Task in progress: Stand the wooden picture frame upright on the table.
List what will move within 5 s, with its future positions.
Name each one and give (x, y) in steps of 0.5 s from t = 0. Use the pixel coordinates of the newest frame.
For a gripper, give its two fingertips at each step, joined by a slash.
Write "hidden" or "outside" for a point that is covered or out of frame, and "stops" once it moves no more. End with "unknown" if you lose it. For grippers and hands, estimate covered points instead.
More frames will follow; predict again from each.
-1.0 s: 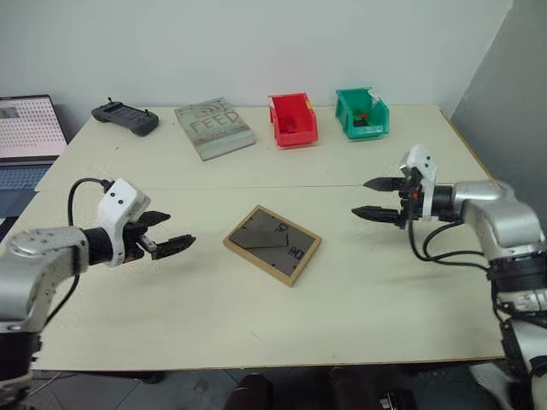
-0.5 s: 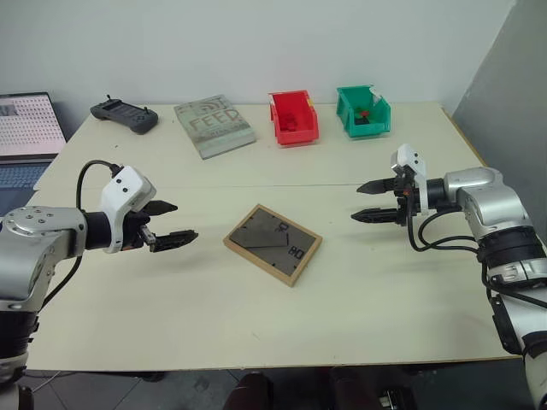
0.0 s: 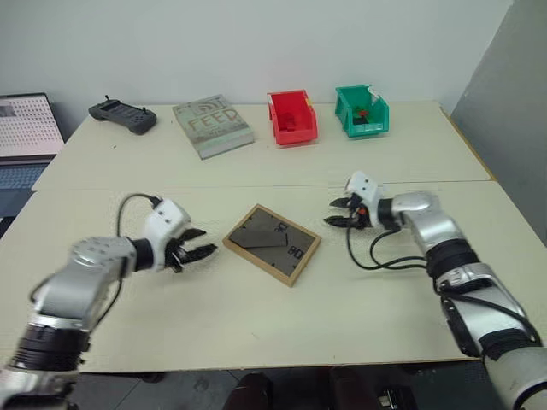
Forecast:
wooden picture frame: (273, 244) (274, 243) (281, 246) (281, 246) (275, 247) (263, 246) (268, 202) (273, 173) (272, 181) (271, 201) (279, 204)
left gripper: (218, 247)/(207, 232) (242, 243)/(243, 241) (249, 254)/(248, 252) (242, 253)/(236, 256) (260, 263)/(249, 272) (267, 265)/(262, 272) (273, 226)/(267, 232) (278, 202)/(273, 208) (278, 210)/(273, 216) (272, 225)/(268, 231) (284, 229)/(279, 235)
right gripper: (323, 220)/(329, 204) (308, 247)/(310, 249) (314, 248)/(316, 249) (321, 235)/(325, 236) (308, 244)/(310, 245) (308, 244)/(311, 245) (315, 161)/(320, 155) (257, 167)/(275, 141) (270, 199)/(278, 167) (330, 191)/(338, 152) (304, 193)/(293, 161)

